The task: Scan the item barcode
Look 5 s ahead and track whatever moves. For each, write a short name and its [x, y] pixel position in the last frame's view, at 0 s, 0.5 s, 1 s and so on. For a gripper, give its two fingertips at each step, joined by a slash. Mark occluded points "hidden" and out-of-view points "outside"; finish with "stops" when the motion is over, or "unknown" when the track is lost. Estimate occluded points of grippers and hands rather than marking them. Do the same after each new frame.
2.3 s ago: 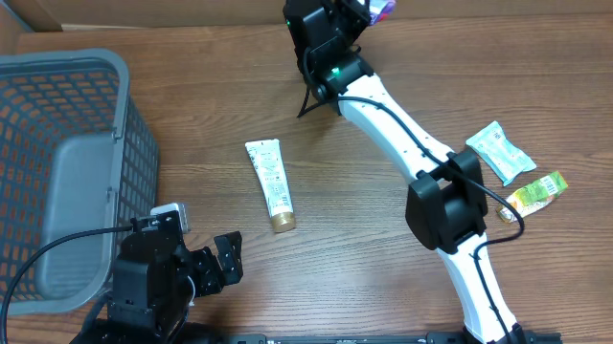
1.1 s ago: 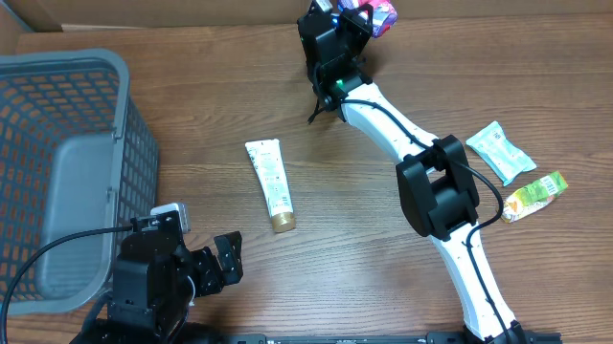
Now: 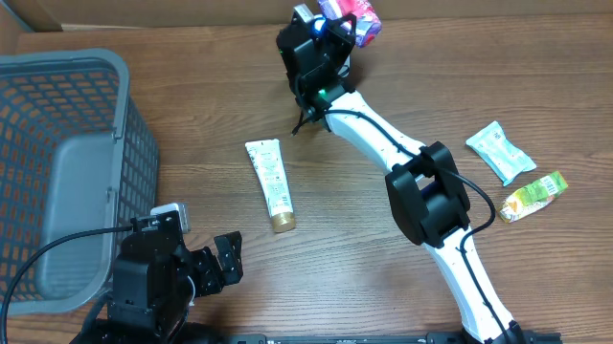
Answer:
purple packet: [350, 17] [328, 32] [414, 76] [530, 129] [560, 146] stops
white tube with gold cap: [272, 184] [272, 184] [272, 184] [272, 184] [272, 184] [272, 184] [272, 184] [272, 184] [272, 185] [281, 183] [318, 174]
robot's right gripper: [353, 24]/[354, 23] [352, 38]/[354, 37] [458, 77]/[460, 78] [554, 140]/[555, 141] [560, 139]/[570, 156] [445, 105]/[467, 118] [304, 154]/[335, 156] [275, 185]/[305, 185] [269, 202]/[292, 203] [278, 205]/[283, 206] [345, 191]/[362, 188]

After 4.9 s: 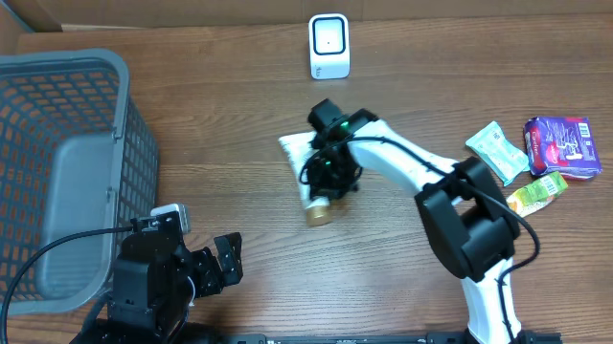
white tube with gold cap: [307, 178] [348, 164] [364, 158] [364, 162] [367, 182] [376, 197] [376, 197] [374, 195] [372, 190] stops
robot's right gripper: [320, 197]/[328, 197] [368, 179]/[387, 171] [347, 122]/[379, 114] [361, 122]/[363, 122] [344, 171]/[345, 171] [367, 192]/[367, 192] [411, 174]/[412, 174] [412, 183]/[412, 183] [401, 177]/[401, 177] [381, 159]/[389, 163] [377, 178]/[399, 184]

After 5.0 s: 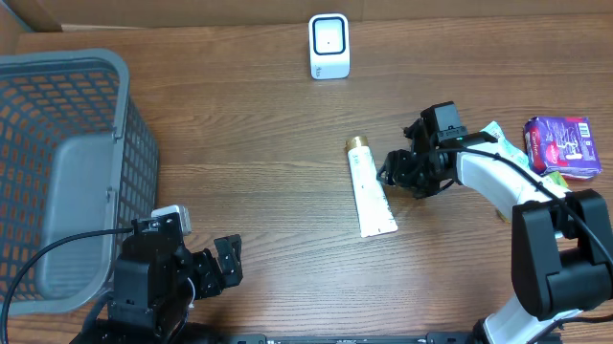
white tube with gold cap: [369, 187] [366, 187] [353, 183] [352, 171] [353, 154] [359, 143] [386, 98] [393, 54] [361, 23] [350, 18] [353, 26]
robot's right gripper: [377, 178]/[399, 184] [358, 190]/[375, 193] [357, 188]/[358, 188] [354, 184]/[355, 184] [354, 156]/[355, 156] [361, 152]/[362, 152] [391, 140]/[391, 140] [396, 59]/[396, 59] [362, 35]/[363, 35] [361, 35]/[361, 35] [362, 42]/[362, 42]

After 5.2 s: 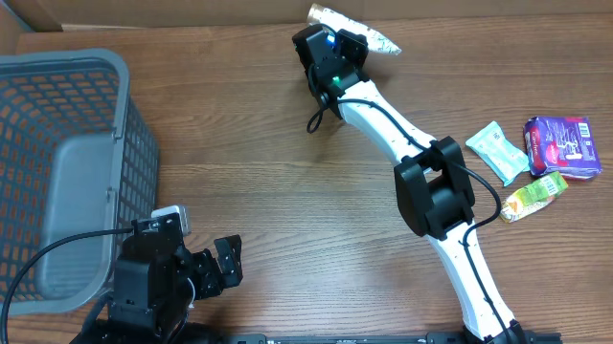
white tube with gold cap: [353, 30] [340, 39] [457, 59] [511, 116] [504, 122] [502, 119] stops
robot's right gripper: [364, 43]/[364, 42] [362, 61]/[362, 61] [468, 64]/[468, 64] [512, 117]/[512, 117] [498, 112]/[514, 138] [494, 91]/[522, 122] [534, 135]/[594, 152] [551, 186]/outside [550, 172]/outside [487, 173]/[547, 170] [456, 191]/[507, 185]

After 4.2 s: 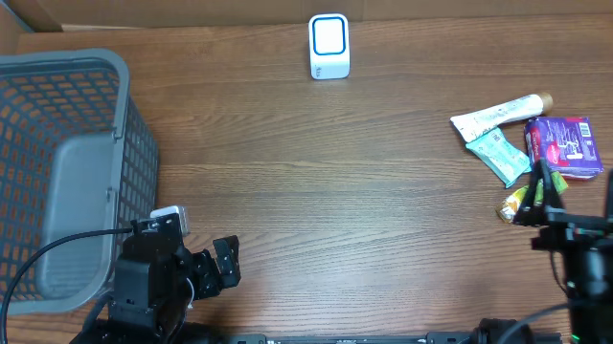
robot's left gripper: [179, 254]/[232, 242] [179, 254]/[232, 242] [179, 254]/[232, 242] [179, 254]/[232, 242] [179, 254]/[232, 242] [168, 217]/[220, 205] [162, 201]/[212, 192] [188, 192]/[241, 201] [197, 198]/[247, 208] stops
robot's right gripper: [533, 159]/[603, 165] [469, 182]/[525, 176] [451, 195]/[501, 190] stops

